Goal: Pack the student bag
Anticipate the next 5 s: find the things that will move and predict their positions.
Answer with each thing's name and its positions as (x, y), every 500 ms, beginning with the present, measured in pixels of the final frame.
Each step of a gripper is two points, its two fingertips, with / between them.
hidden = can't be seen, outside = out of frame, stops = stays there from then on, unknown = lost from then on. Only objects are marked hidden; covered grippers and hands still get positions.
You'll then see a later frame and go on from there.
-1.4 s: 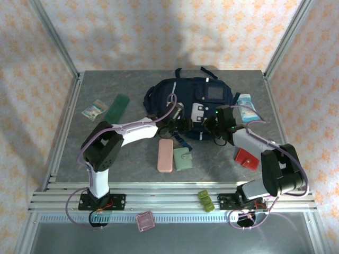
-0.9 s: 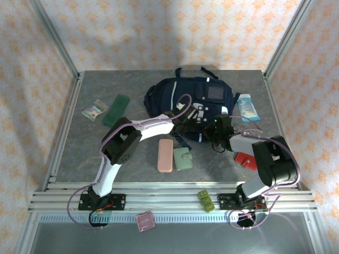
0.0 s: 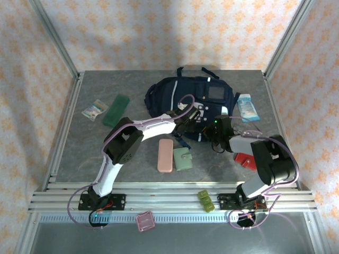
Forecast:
left gripper: (197, 126)/(195, 130) (197, 127)/(195, 131) (197, 128)/(195, 132) (197, 129)/(195, 132) (200, 129)/(198, 132) (192, 130)/(190, 132) (188, 125)/(186, 129) (193, 129)/(191, 132) (189, 128)/(187, 131) (183, 126)/(182, 129) (183, 124)/(181, 127)

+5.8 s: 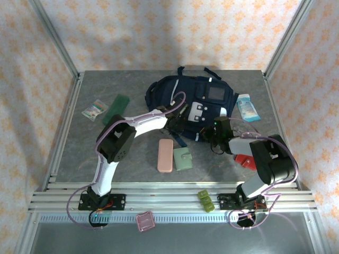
navy blue backpack: (191, 106) (191, 106) (191, 106) (189, 105) (185, 105) (182, 104) (180, 101) (180, 98) (181, 98) (182, 98) (184, 99)
left gripper: (184, 126)/(183, 129) (183, 125)/(182, 128) (183, 125)/(182, 128) (182, 126)/(181, 129) (179, 127)/(178, 129) (181, 127)/(180, 129) (184, 128)/(183, 130) (174, 124)/(173, 126) (166, 119)/(165, 121) (173, 121)/(172, 123) (180, 123)/(179, 125)
right gripper: (200, 131)/(202, 134) (200, 131)/(202, 134) (200, 131)/(202, 134) (201, 129)/(202, 132) (202, 126)/(203, 128) (200, 122)/(201, 124) (193, 120)/(194, 122) (192, 120)/(193, 122) (195, 117)/(196, 119) (194, 115)/(195, 118) (194, 113)/(195, 116)

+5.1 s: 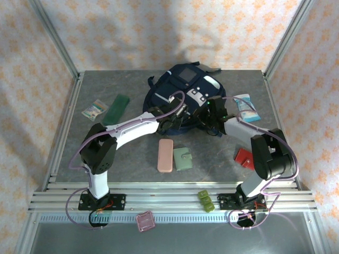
navy blue backpack: (184, 99) (184, 99) (184, 99) (184, 99) (183, 98) (183, 98) (181, 101) (180, 101) (178, 100) (176, 100) (175, 100)
left gripper: (182, 123)/(180, 126) (182, 125)/(181, 127) (183, 126)/(181, 128) (182, 126)/(180, 128) (174, 123)/(172, 125) (173, 123)/(172, 125) (184, 122)/(183, 125) (184, 123)/(183, 125) (182, 124)/(181, 126) (180, 124)/(179, 126) (170, 125)/(169, 128)
right gripper: (194, 113)/(195, 115) (194, 114)/(195, 117) (194, 115)/(195, 117) (194, 116)/(195, 119) (193, 117)/(194, 120) (197, 115)/(199, 117) (200, 108)/(202, 112) (194, 110)/(199, 119) (188, 114)/(195, 126) (187, 114)/(192, 123) (187, 114)/(191, 122)

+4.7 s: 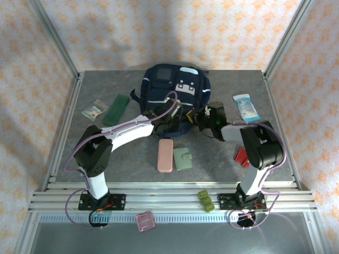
left gripper: (180, 124)/(179, 126) (164, 126)/(163, 129) (159, 123)/(158, 125) (170, 125)/(169, 127) (165, 122)/(164, 124) (151, 113)/(150, 115) (162, 112)/(161, 118) (162, 112)/(161, 119) (138, 94)/(137, 102) (128, 93)/(130, 101) (131, 98)/(134, 106)
right gripper: (187, 114)/(191, 122) (186, 115)/(190, 122) (193, 109)/(196, 115) (185, 111)/(188, 116) (182, 111)/(185, 117) (183, 110)/(186, 115) (182, 100)/(185, 105) (184, 102)/(191, 112) (197, 109)/(196, 116) (201, 114)/(198, 120) (200, 115)/(197, 121)

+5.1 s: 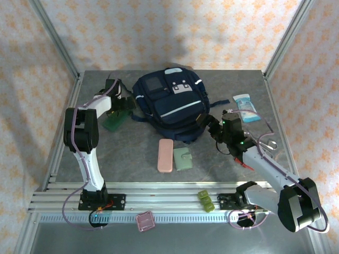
dark green pencil case: (118, 116) (122, 118) (119, 120) (122, 120) (129, 114) (140, 111) (166, 114) (195, 113) (220, 112) (218, 115) (216, 119)
left gripper: (132, 98)/(135, 107) (138, 103)/(140, 112) (121, 99)/(123, 106) (126, 102)/(128, 108) (131, 96)/(133, 102) (140, 93)/(142, 98) (162, 94)/(165, 100) (175, 101)/(177, 108) (189, 118)/(187, 124) (188, 116)/(185, 122) (187, 114)/(184, 119)
right gripper: (200, 115)/(197, 121) (199, 117)/(196, 124) (199, 117)/(195, 124) (198, 117)/(195, 124) (185, 118)/(183, 125) (172, 118)/(171, 126) (167, 119)/(166, 124) (194, 117)/(192, 122) (217, 116)/(216, 120) (216, 119)/(214, 123) (214, 122)/(213, 126)

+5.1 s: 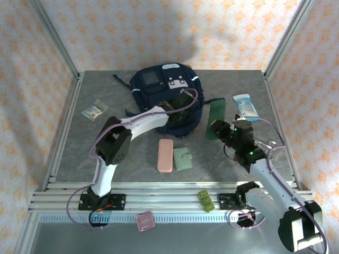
navy blue backpack: (168, 98) (168, 98) (168, 98) (168, 98) (167, 98) (169, 100) (167, 103) (168, 107) (167, 109) (166, 108) (163, 105)
dark green pencil case: (216, 120) (211, 119) (211, 119) (211, 119) (212, 119) (209, 119) (186, 111) hidden hidden (161, 103) hidden
left gripper: (186, 113)/(183, 119) (186, 104)/(182, 109) (187, 112)/(181, 118) (184, 117)/(180, 119) (184, 117)/(181, 120) (182, 96)/(179, 99) (179, 89)/(177, 92) (177, 93)/(175, 96) (175, 95)/(173, 98) (173, 95)/(170, 97) (171, 93)/(168, 95)
right gripper: (214, 122)/(212, 126) (210, 121)/(208, 126) (210, 122)/(208, 126) (210, 122)/(208, 126) (211, 122)/(209, 126) (209, 122)/(207, 126) (187, 112)/(185, 117) (173, 103)/(172, 108) (174, 104)/(178, 112) (182, 113)/(191, 125) (182, 123)/(185, 132)

